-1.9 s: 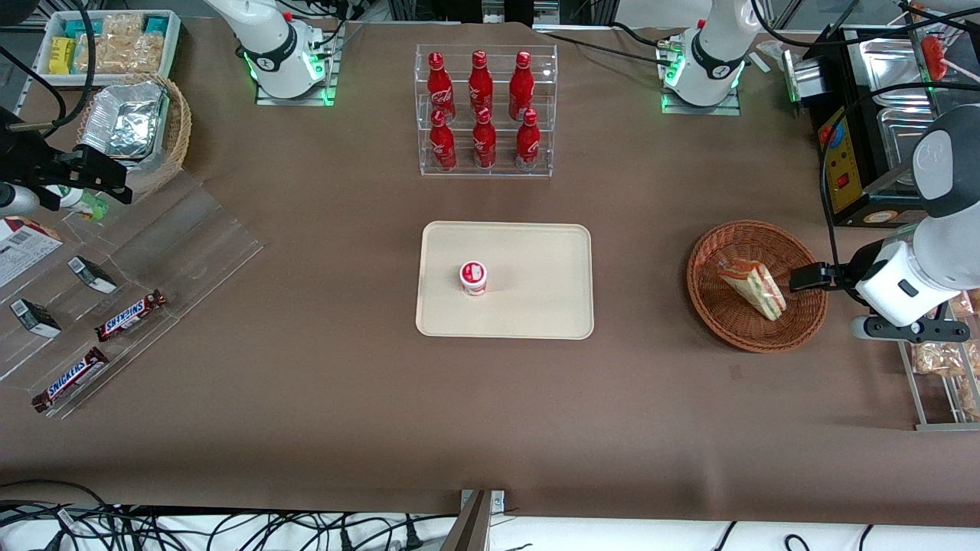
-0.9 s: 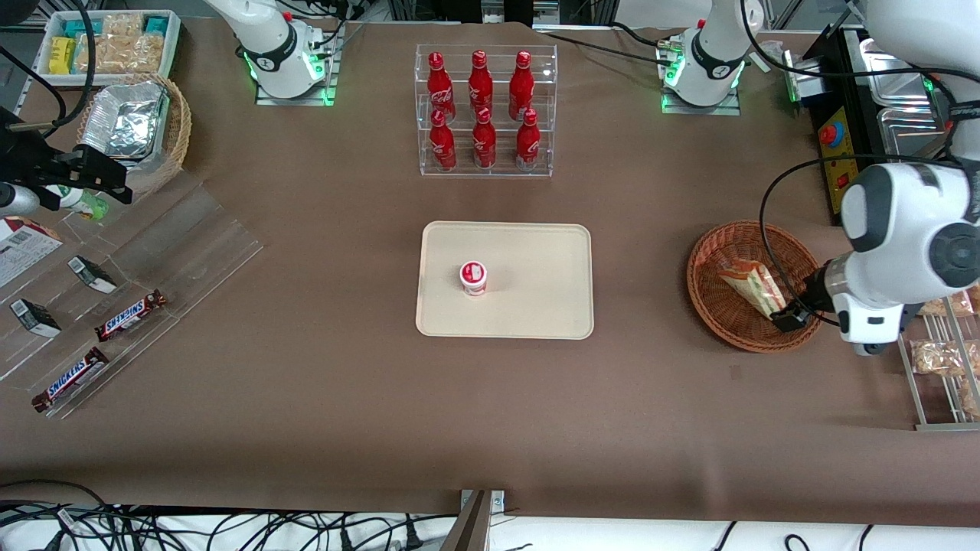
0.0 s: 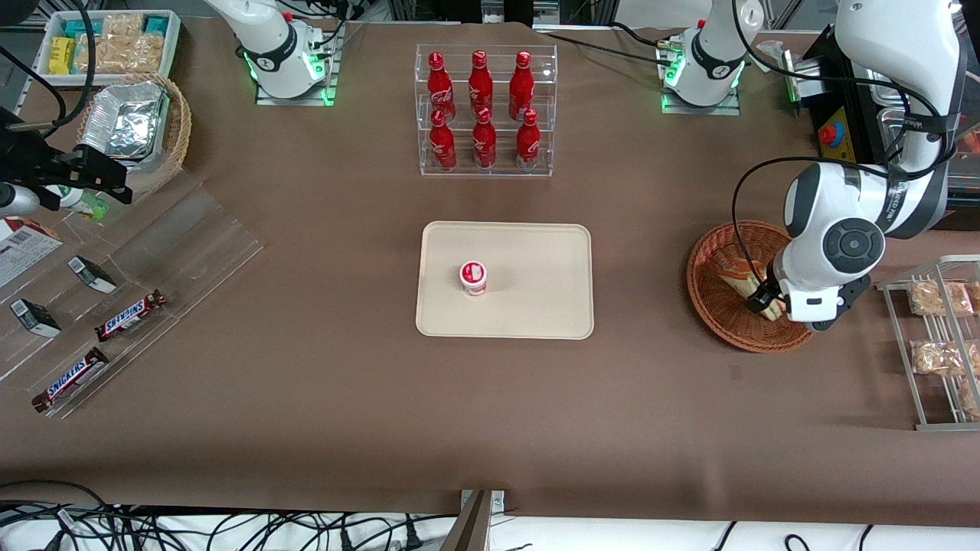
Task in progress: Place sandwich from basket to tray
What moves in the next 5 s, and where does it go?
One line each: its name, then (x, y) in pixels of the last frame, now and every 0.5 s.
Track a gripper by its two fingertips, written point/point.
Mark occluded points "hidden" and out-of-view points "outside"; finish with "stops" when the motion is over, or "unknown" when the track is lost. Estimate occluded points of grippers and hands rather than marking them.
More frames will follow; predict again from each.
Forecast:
wrapped triangular sandwich: (753, 288) (753, 288) (753, 289) (753, 290) (754, 291) (754, 289) (736, 281) (675, 268) (600, 274) (550, 274) (546, 276)
gripper: (753, 300)/(782, 268) (737, 293)/(765, 262) (735, 289)/(765, 259) (738, 289)/(768, 259) (745, 282)/(760, 268) (753, 283)/(766, 269) (740, 270)/(759, 257) (665, 248)/(687, 240) (587, 245)/(608, 242) (542, 249)/(563, 248) (535, 253)/(555, 252)

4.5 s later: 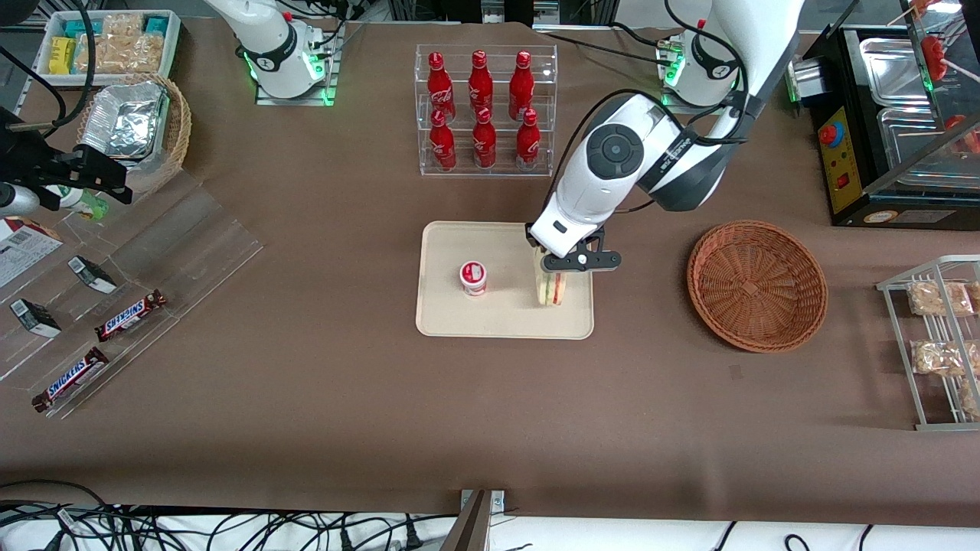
gripper: (543, 248)/(563, 247) (536, 253)/(555, 251) (533, 259)/(552, 257) (530, 258)/(548, 256) (529, 258)/(550, 256) (519, 258)/(559, 253) (541, 271)/(585, 260) (599, 279)/(647, 262) (666, 296)/(717, 278) (751, 296)/(806, 285) (804, 291)/(861, 295)

